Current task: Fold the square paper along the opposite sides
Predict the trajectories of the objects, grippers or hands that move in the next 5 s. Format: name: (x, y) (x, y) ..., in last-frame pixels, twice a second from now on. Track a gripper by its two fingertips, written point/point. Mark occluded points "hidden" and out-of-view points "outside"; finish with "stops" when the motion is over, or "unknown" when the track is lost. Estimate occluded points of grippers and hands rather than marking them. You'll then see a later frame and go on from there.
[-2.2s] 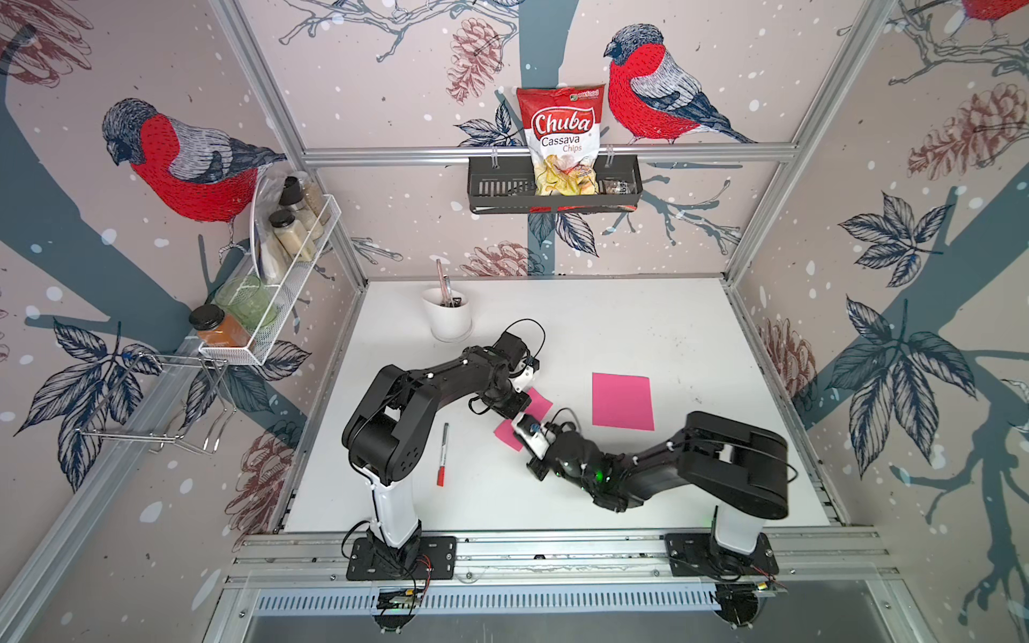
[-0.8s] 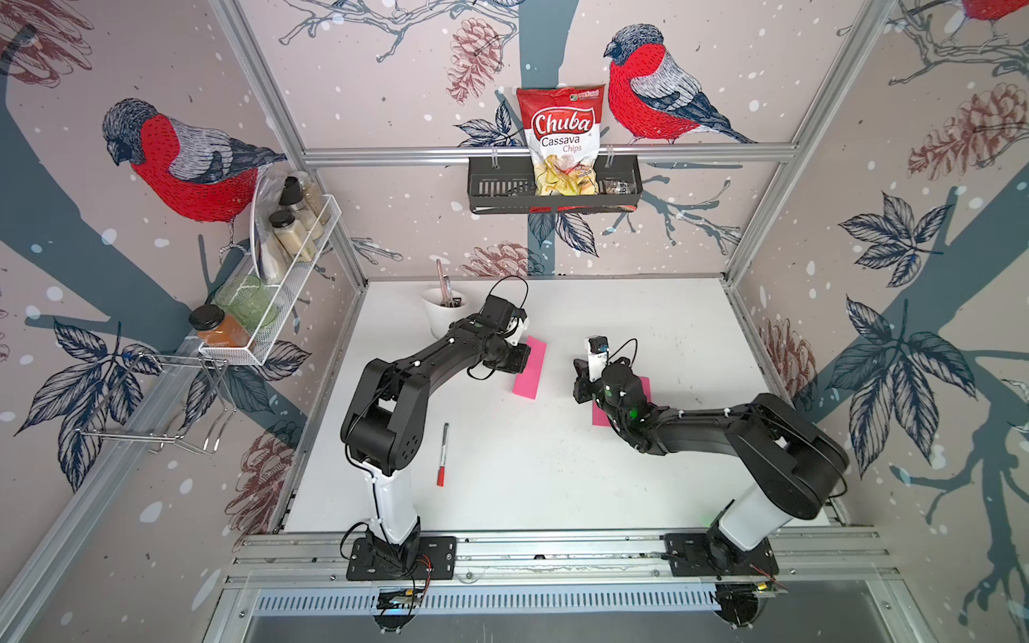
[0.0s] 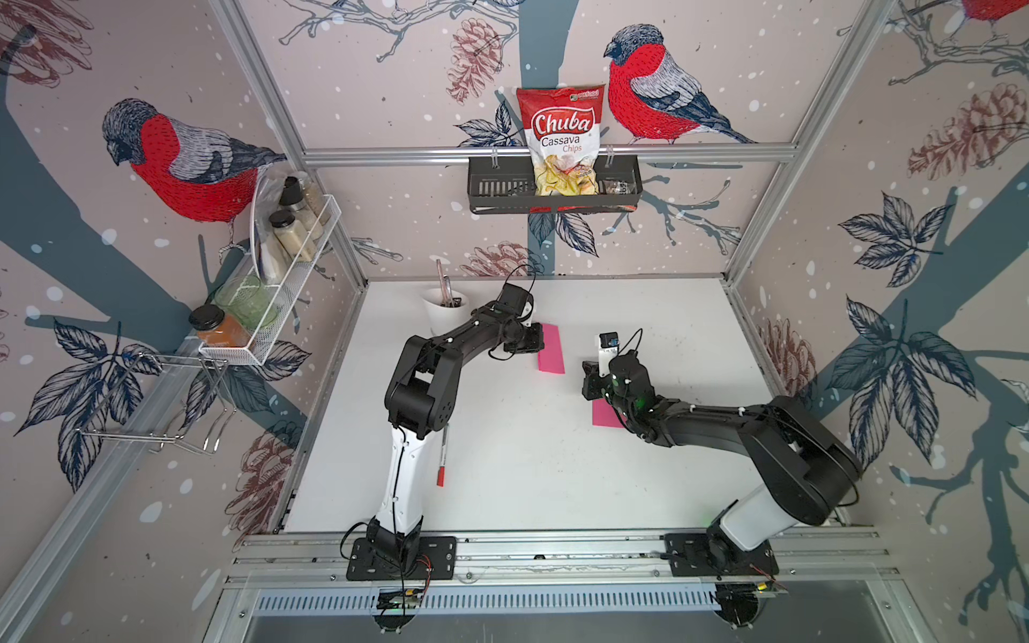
pink square paper: (622, 400) (622, 400) (616, 403) (593, 414) (571, 425) (567, 426) (554, 424) (545, 420) (538, 425) (546, 366) (560, 359)
robot's left gripper: (539, 346)/(545, 345) (530, 342)/(546, 340) (548, 325)/(564, 326) (540, 346)/(557, 348) (515, 403)/(532, 403) (517, 409)/(542, 407) (523, 413)/(548, 412) (523, 416)/(544, 415) (523, 419)/(530, 418) (535, 357)/(541, 356) (546, 352)/(550, 352)
robot's right gripper: (584, 363)/(585, 363) (584, 362)/(587, 361) (597, 367)/(599, 367) (614, 384)/(626, 386) (563, 402)/(572, 402) (592, 420)/(615, 422) (564, 425)/(583, 423) (551, 425)/(567, 421) (561, 407)/(577, 405) (586, 367)/(597, 370) (573, 363)/(576, 367)

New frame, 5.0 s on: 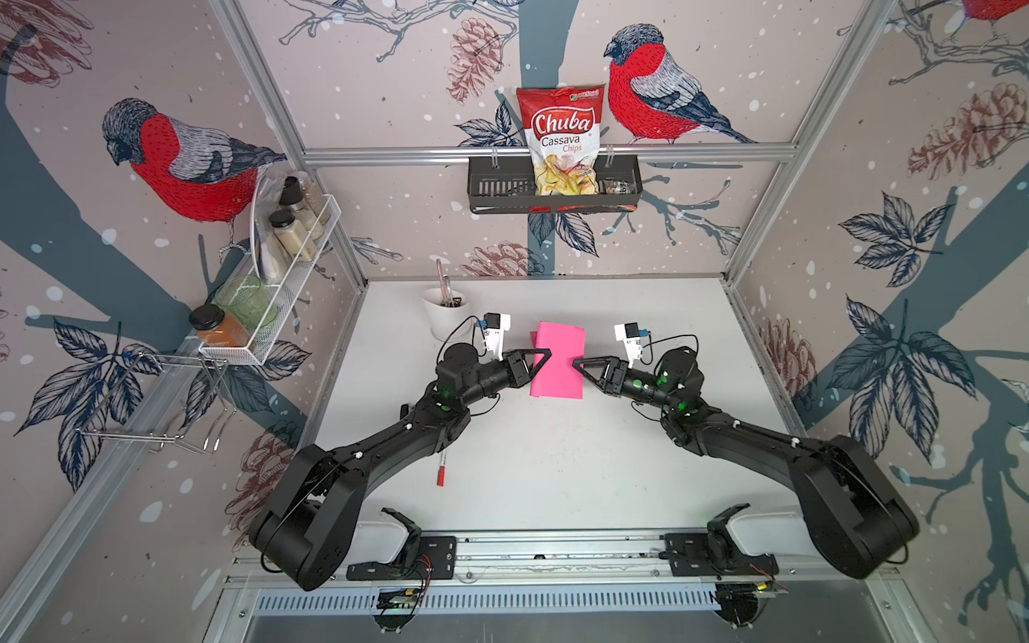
pink square paper: (559, 360) (563, 350) (565, 345) (560, 351) (560, 354) (561, 358) (560, 359) (543, 355) (579, 373) (556, 367) (558, 376)
robot's left gripper: (546, 352)/(550, 352) (537, 347)/(547, 346) (530, 356)/(540, 359) (536, 362)/(540, 366) (535, 363)/(537, 366) (534, 363)/(536, 365) (534, 363)/(534, 364) (536, 358)/(536, 358) (550, 374)/(550, 374) (539, 360)/(539, 360) (547, 372)/(547, 372)
robot's right gripper: (574, 363)/(577, 367) (582, 351)/(582, 351) (586, 345)/(587, 345) (582, 354)/(582, 354) (588, 354)/(588, 353) (589, 357)/(589, 357) (590, 359)/(590, 359) (607, 349)/(615, 347) (583, 349)/(591, 347) (581, 380)/(581, 364) (556, 381)/(555, 364)

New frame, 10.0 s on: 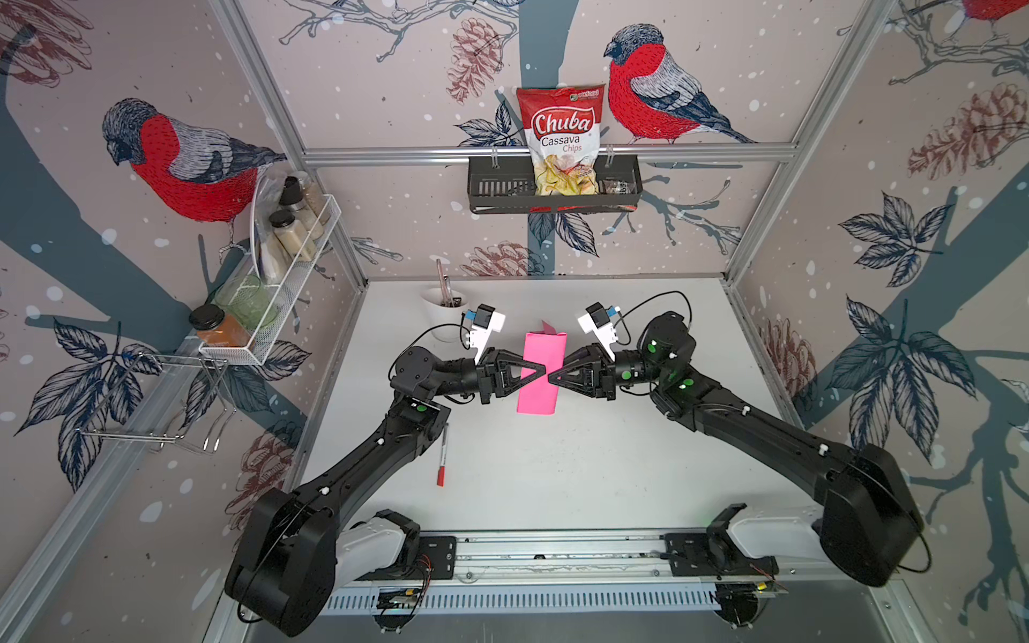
pink square paper: (542, 375) (543, 376) (545, 376) (544, 369) (543, 360) (540, 355) (537, 354) (534, 360) (537, 370) (546, 376) (554, 428)
robot's left gripper: (545, 367)/(544, 369) (545, 366)/(545, 366) (547, 368)/(547, 368) (546, 366)/(546, 366) (545, 351)/(545, 351) (541, 347)/(541, 348) (536, 344)/(536, 345) (534, 353)/(534, 353) (534, 361)/(534, 361) (545, 357)/(545, 358) (562, 424)/(563, 424)
robot's right gripper: (549, 377)/(547, 371) (563, 371)/(556, 354) (560, 338)/(557, 335) (571, 339)/(560, 324) (549, 360)/(546, 354) (552, 368)/(544, 354) (542, 385)/(541, 384) (553, 368)/(546, 355) (546, 336)/(545, 334) (573, 344)/(575, 334) (582, 431)/(598, 417)

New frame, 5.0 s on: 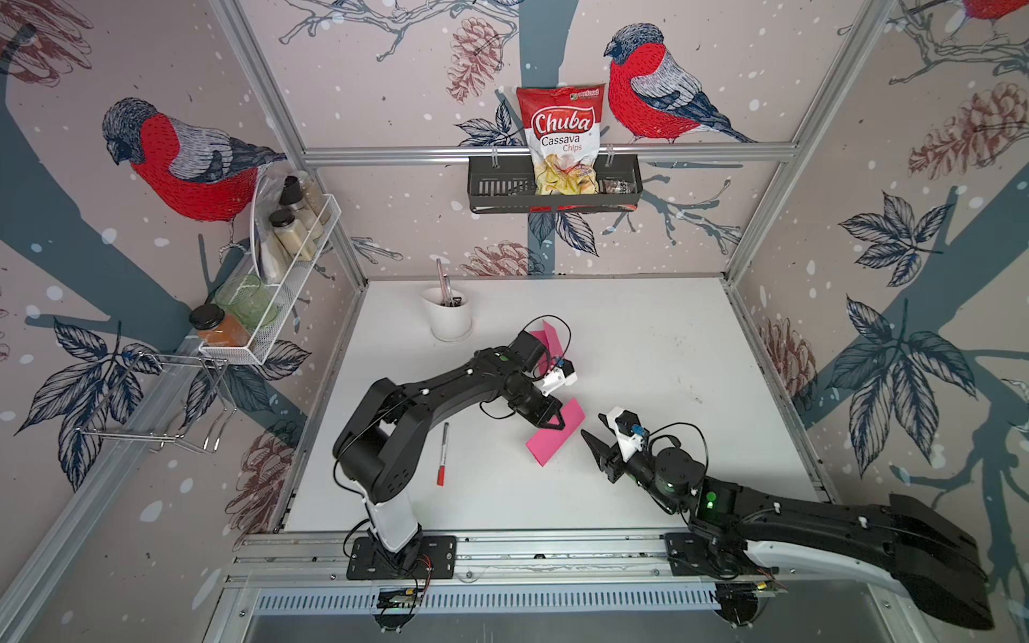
robot's left gripper: (563, 427)/(563, 427) (562, 428)/(563, 428) (557, 427)/(557, 428) (551, 423)/(553, 425) (546, 420)/(547, 420) (546, 421)/(547, 421) (547, 419)/(547, 420) (555, 412)/(556, 412) (554, 423)/(554, 424) (552, 422)/(552, 422) (547, 410)/(547, 410)
robot's right gripper: (583, 431)/(599, 416) (586, 422)/(590, 419) (560, 432)/(561, 432) (553, 434)/(553, 433) (551, 433)/(552, 432) (560, 426)/(560, 426) (572, 415)/(572, 414) (566, 426)/(567, 425) (565, 422)/(565, 422) (577, 417)/(577, 416) (592, 413)/(593, 412)

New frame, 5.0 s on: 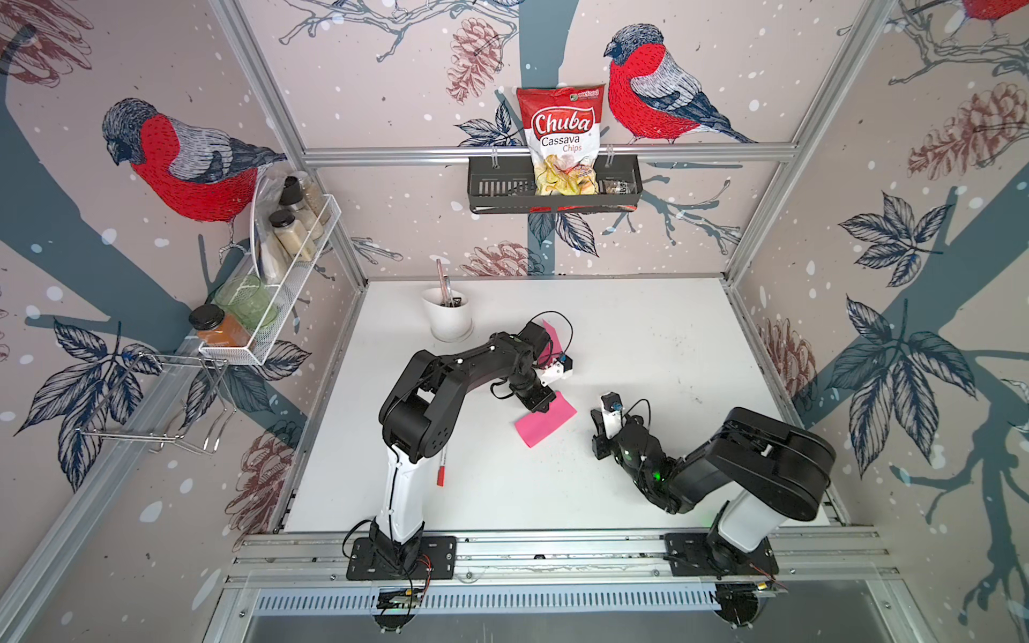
robot's right gripper: (592, 413)/(593, 413) (592, 409)/(592, 409) (585, 431)/(586, 430) (574, 425)/(574, 425) (574, 421)/(575, 420) (582, 414)/(582, 414) (596, 407)/(596, 407) (554, 423)/(555, 422) (552, 431)/(552, 431) (542, 432)/(543, 432) (536, 438)/(537, 437)

